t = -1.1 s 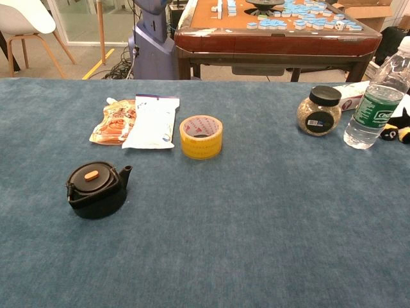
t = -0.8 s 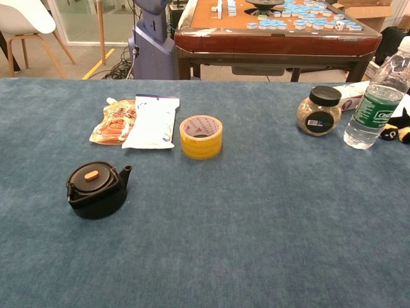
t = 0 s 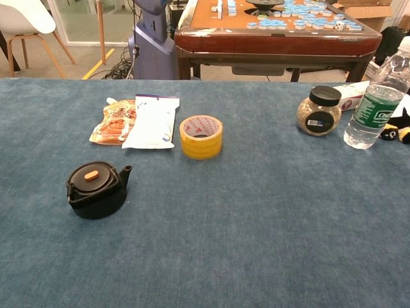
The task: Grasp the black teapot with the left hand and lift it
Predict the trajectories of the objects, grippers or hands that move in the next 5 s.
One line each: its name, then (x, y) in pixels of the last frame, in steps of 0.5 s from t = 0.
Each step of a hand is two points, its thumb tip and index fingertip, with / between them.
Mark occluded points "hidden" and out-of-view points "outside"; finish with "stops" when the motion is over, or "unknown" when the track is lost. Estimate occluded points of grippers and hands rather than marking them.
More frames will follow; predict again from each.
black teapot: (98, 190) (98, 190) (98, 190) (98, 190) (98, 189) (96, 182) (94, 167) (96, 159) stops
left robot hand: outside (7, 192)/(61, 117) (57, 201)/(113, 128) (78, 208)/(134, 136) (93, 209)/(145, 138) (86, 198)/(133, 132) (65, 179)/(107, 117) (54, 163)/(88, 107) (42, 171)/(71, 133) (54, 182)/(81, 147) (54, 185)/(76, 157)

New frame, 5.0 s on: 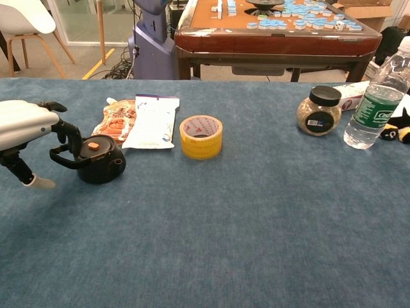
black teapot: (96, 159) (96, 159) (96, 159) (96, 160) (96, 161) (95, 164) (84, 165) (66, 162) (44, 148) (39, 145) (37, 144)
left robot hand: (54, 185)/(76, 157) (57, 190)/(75, 162) (57, 195)/(74, 167) (61, 202)/(74, 174) (65, 207)/(71, 185) (85, 200)/(61, 178) (97, 156)/(53, 153) (86, 123)/(39, 126) (61, 104)/(15, 109) (52, 116)/(9, 110) (51, 117)/(8, 111)

